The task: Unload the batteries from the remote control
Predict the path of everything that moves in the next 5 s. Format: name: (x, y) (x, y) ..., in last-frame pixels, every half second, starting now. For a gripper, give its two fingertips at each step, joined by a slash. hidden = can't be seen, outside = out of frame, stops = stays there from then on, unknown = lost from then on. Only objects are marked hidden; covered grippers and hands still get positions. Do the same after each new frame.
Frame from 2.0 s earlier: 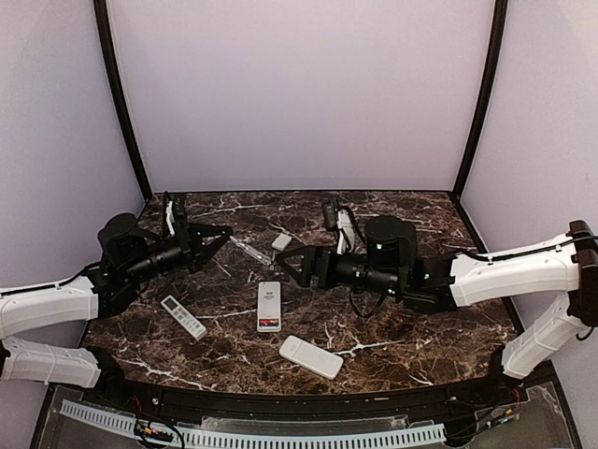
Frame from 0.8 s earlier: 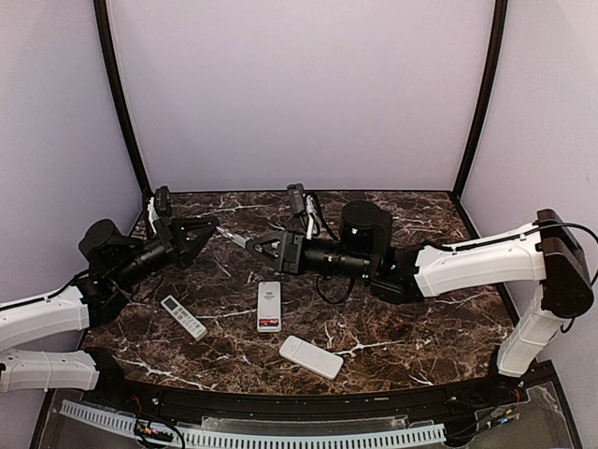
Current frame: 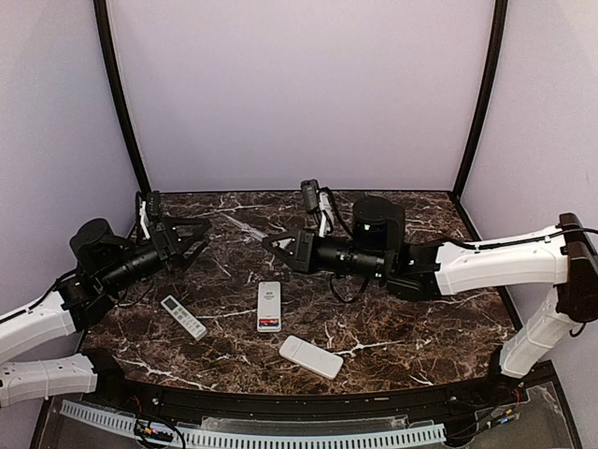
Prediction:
clear-handled screwdriver: (252, 231) (292, 275) (305, 327) (302, 324) (301, 324) (301, 324) (299, 325) (299, 325) (299, 325) (298, 326) (293, 323)
robot's left gripper: (208, 237)/(209, 221) (214, 278)/(226, 269) (234, 309)/(244, 304) (243, 314)/(253, 309) (248, 314)/(256, 310) (249, 317)/(257, 314) (251, 318)/(257, 315) (255, 319)/(259, 317) stops
robot's right gripper: (265, 242)/(267, 242) (302, 282)/(305, 281) (313, 331)/(316, 330) (307, 324)/(311, 323) (307, 325)/(310, 324) (306, 325)/(309, 324) (304, 328)/(308, 327) stops

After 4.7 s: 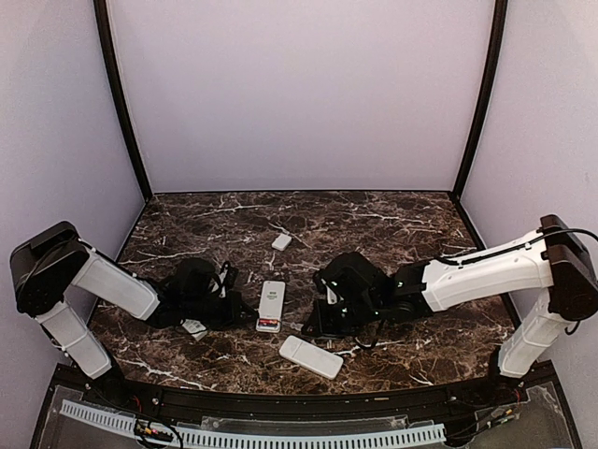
clear-handled screwdriver: (297, 326) (289, 319) (280, 313) (288, 315) (296, 318) (298, 320) (299, 322) (292, 319) (282, 314) (287, 307) (304, 300)
robot's left gripper: (258, 316)/(259, 316) (258, 316)/(259, 316) (259, 316)/(260, 316) (259, 316)/(260, 316) (259, 316)/(260, 316) (259, 316)/(260, 316) (260, 316)/(260, 316) (260, 316)/(260, 316) (260, 317)/(260, 316) (260, 317)/(261, 316) (260, 307)/(267, 305)
robot's right gripper: (302, 332)/(306, 332) (302, 330)/(306, 331) (287, 317)/(290, 317) (296, 308)/(299, 309) (307, 321)/(310, 321) (305, 322)/(309, 322) (305, 325)/(309, 325) (303, 326)/(307, 327) (298, 329)/(301, 330) (288, 309)/(291, 310) (325, 299)/(328, 299)

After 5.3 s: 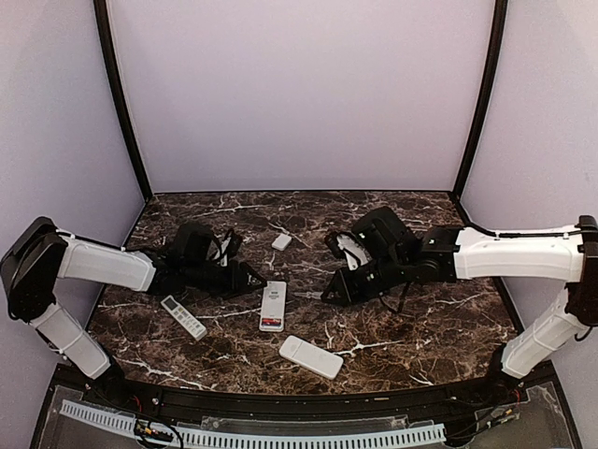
clear-handled screwdriver: (314, 296) (309, 300) (305, 305) (300, 309) (296, 311) (294, 313) (295, 312) (296, 310) (298, 308) (301, 308) (306, 324)
white remote with exposed batteries: (273, 306) (275, 306) (278, 307) (280, 307) (280, 307) (280, 308) (279, 310) (277, 313) (276, 315) stops
robot's left gripper: (254, 288)/(266, 284) (258, 300)/(271, 295) (268, 300)/(279, 298) (272, 301)/(280, 302) (273, 301)/(280, 302) (274, 300)/(280, 301) (276, 300)/(282, 301) (279, 303)/(285, 304) (279, 305)/(285, 306) (270, 292)/(285, 294) (266, 290)/(281, 291)
robot's right gripper: (323, 299)/(326, 298) (318, 303)/(321, 302) (316, 306)/(318, 305) (309, 313)/(312, 312) (302, 312)/(305, 312) (301, 315)/(304, 315) (298, 319)/(301, 319) (291, 322)/(294, 322) (288, 318)/(290, 318) (311, 313)/(314, 314) (310, 339)/(312, 339)

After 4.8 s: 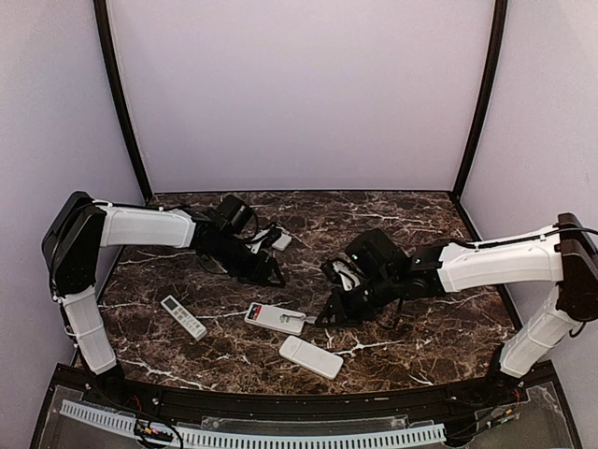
clear-handled screwdriver: (308, 319) (302, 330) (303, 331) (313, 321) (324, 292) (318, 269) (300, 263) (286, 258) (283, 260) (283, 262) (283, 250)
white remote with exposed batteries: (275, 318) (275, 318) (277, 315) (282, 311) stops
robot's left gripper: (269, 284)/(284, 285) (263, 292)/(278, 294) (260, 298)/(276, 301) (260, 321)/(275, 322) (266, 314)/(282, 314) (252, 249)/(259, 249) (251, 245)/(247, 245) (254, 252)/(253, 251) (255, 254)/(255, 253) (254, 260)/(254, 260) (252, 243)/(252, 242)
robot's right gripper: (317, 326)/(320, 326) (307, 342)/(309, 342) (309, 335)/(312, 334) (321, 322)/(324, 322) (335, 304)/(338, 304) (328, 263)/(329, 263) (308, 269)/(308, 268) (301, 268)/(302, 268) (298, 270)/(298, 269) (294, 270)/(299, 265) (296, 247)/(302, 245)

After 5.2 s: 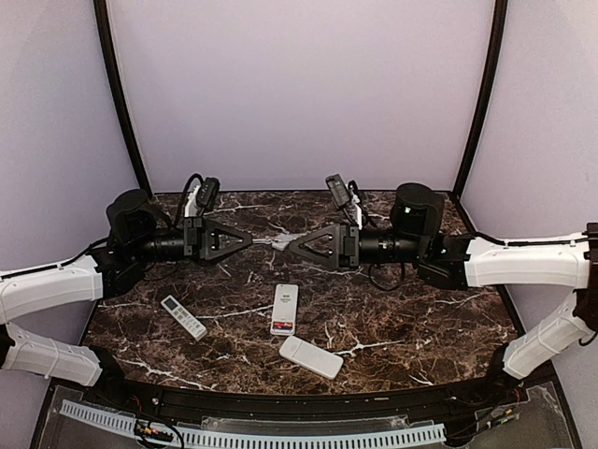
clear-handled screwdriver: (282, 241) (281, 244) (281, 245) (282, 244) (311, 273) (317, 307) (311, 320) (309, 321) stops
robot's left gripper: (252, 241)/(251, 240) (251, 244)/(251, 243) (251, 246)/(251, 245) (253, 252)/(251, 247) (245, 275)/(253, 268) (257, 308)/(271, 303) (266, 318)/(277, 314) (267, 318)/(277, 316) (268, 320)/(276, 318) stops
robot's right gripper: (290, 249)/(295, 247) (282, 248)/(284, 248) (280, 248)/(281, 248) (281, 247)/(282, 247) (325, 268)/(327, 268) (321, 322)/(324, 322) (315, 319)/(318, 319) stops

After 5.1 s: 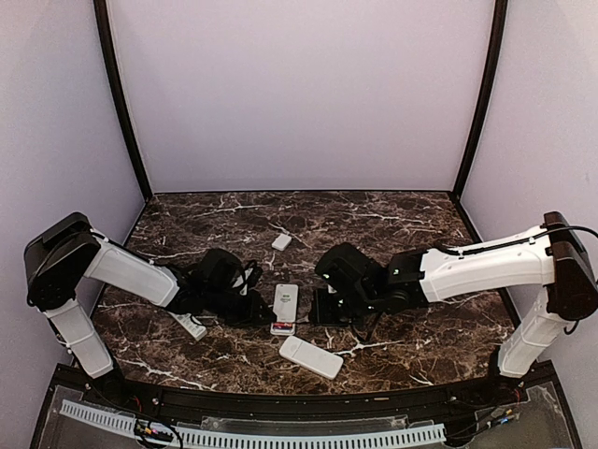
clear-handled screwdriver: (306, 320) (306, 320) (307, 319) (307, 319) (295, 308) (294, 301) (305, 296) (303, 304) (301, 311) stops
robot's left gripper: (271, 320)/(276, 318) (272, 320)/(276, 319) (272, 319)/(275, 318) (272, 319)/(274, 318) (273, 318)/(275, 317) (272, 318)/(276, 317) (268, 307)/(277, 305) (268, 328)/(276, 325) (269, 331)/(276, 329) stops
robot's right gripper: (311, 316)/(315, 316) (310, 317)/(314, 317) (310, 317)/(313, 318) (310, 316)/(313, 317) (300, 310)/(303, 312) (303, 296)/(306, 298) (315, 293)/(318, 293) (305, 304)/(307, 303) (305, 309)/(308, 308) (302, 309)/(304, 308) (298, 313)/(300, 312)

